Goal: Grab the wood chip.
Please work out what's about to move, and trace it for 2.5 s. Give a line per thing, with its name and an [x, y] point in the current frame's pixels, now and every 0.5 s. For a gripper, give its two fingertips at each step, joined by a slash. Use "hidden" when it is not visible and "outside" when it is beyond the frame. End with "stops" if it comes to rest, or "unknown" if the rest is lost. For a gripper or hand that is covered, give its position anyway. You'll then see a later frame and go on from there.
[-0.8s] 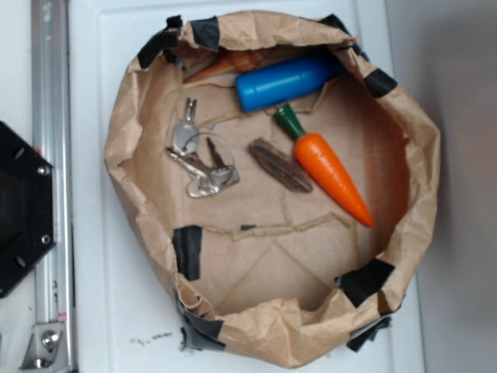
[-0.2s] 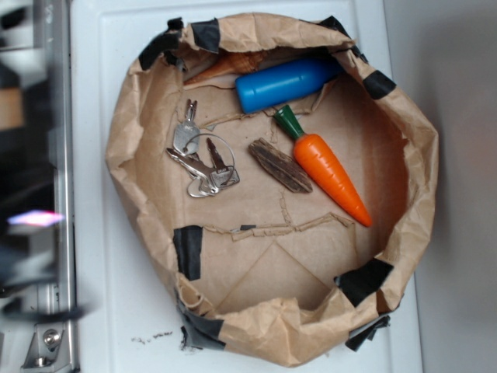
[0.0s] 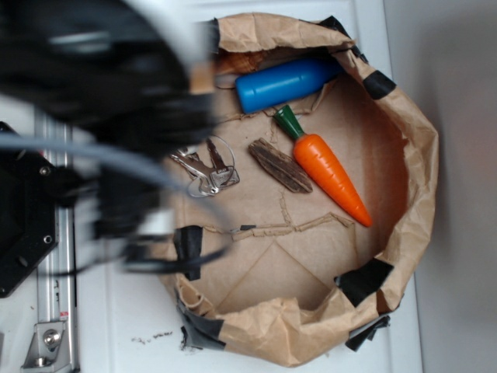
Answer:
orange toy carrot: [324, 166] [324, 166] [324, 166] [330, 165] [339, 166] [334, 170]
bunch of metal keys: [201, 158] [201, 158] [201, 158] [202, 156] hidden [213, 155]
black robot gripper: [132, 152]/[167, 89] [245, 168]/[283, 115] [264, 173]/[299, 124] [271, 181]/[305, 131] [285, 183]/[315, 140] [294, 174]/[313, 147]

